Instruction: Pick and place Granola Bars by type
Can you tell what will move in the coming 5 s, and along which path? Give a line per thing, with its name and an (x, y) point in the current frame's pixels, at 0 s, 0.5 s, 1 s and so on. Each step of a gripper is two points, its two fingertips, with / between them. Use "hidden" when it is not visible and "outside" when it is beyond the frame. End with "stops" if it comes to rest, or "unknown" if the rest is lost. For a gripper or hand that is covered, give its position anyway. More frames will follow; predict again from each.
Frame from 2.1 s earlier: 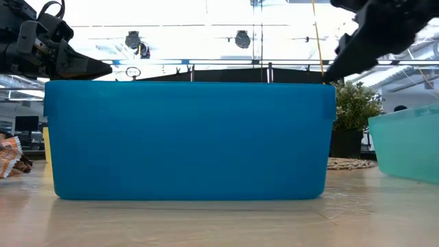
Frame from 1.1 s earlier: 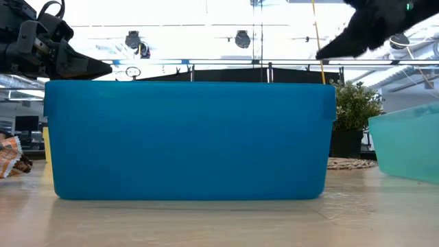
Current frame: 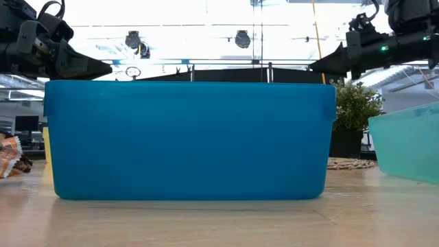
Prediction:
robot's right gripper: (315, 60)/(316, 62) (318, 67)/(318, 71) (300, 57)/(300, 63) (280, 68)/(280, 70) (280, 90)/(280, 90) (284, 119)/(284, 119) (301, 136)/(301, 136) (296, 135)/(296, 135) (299, 135)/(299, 135) (289, 131)/(290, 131) (294, 142)/(295, 141)

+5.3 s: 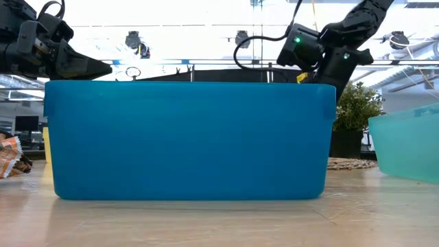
blue and red wrapped snack bar: hidden hidden hidden hidden hidden (292, 79) (316, 35) hidden (406, 54) (422, 91) (425, 126)
robot's right gripper: (293, 142)/(295, 140) (294, 141)/(294, 141) (294, 141)/(294, 141) (290, 117)/(290, 117) (292, 79)/(292, 79) (309, 75)/(309, 75) (328, 45)/(328, 45) outside outside outside outside

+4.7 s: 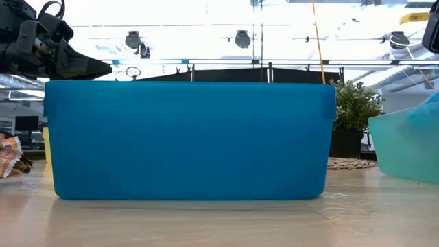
blue and red wrapped snack bar: (432, 115) (420, 133) (421, 148) (423, 163) stops
robot's right gripper: outside outside outside outside outside outside (364, 16)/(358, 23) (343, 24)/(340, 28) (331, 45)/(331, 48) (331, 50)/(331, 53) (333, 60)/(333, 63)

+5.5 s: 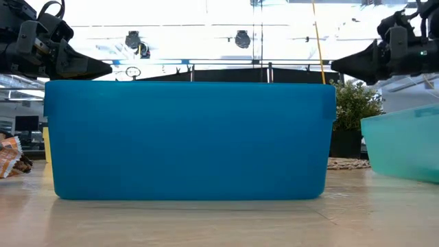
robot's left gripper: (112, 69)/(109, 66) (112, 69)/(109, 66) (112, 69)/(109, 66) (113, 51)/(110, 47) (121, 46)/(121, 43) (168, 72)/(170, 72) (191, 122)/(196, 123) (195, 147)/(199, 151) (198, 146)/(202, 150) (199, 149)/(199, 149) (201, 139)/(201, 139)
robot's right gripper: (337, 59)/(336, 62) (338, 61)/(336, 64) (338, 63)/(336, 66) (339, 67)/(336, 70) stops

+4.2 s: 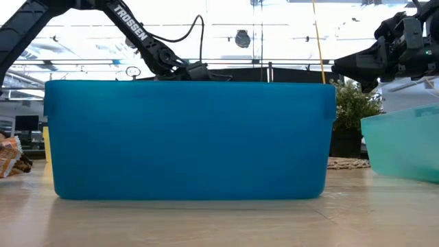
silver wrapped granola bar: hidden hidden hidden hidden (181, 62) (143, 73) hidden hidden hidden hidden hidden
robot's left gripper: (199, 147)/(201, 149) (198, 150)/(198, 150) (200, 123)/(200, 123) (199, 75)/(199, 75) (165, 63)/(165, 63) (129, 79)/(129, 79) (113, 103)/(113, 103) (114, 117)/(114, 117) (113, 117)/(114, 117) stops

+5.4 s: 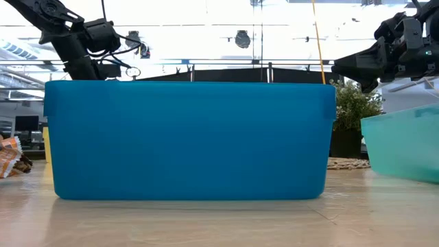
robot's left gripper: (110, 118)/(112, 119) (112, 117)/(116, 117) (162, 73)/(163, 69) (178, 44)/(179, 38) (205, 79)/(207, 76) (219, 104)/(219, 104) (216, 120)/(216, 120) (214, 146)/(214, 146) (213, 145)/(213, 145) (212, 146)/(213, 146) (206, 145)/(209, 147)

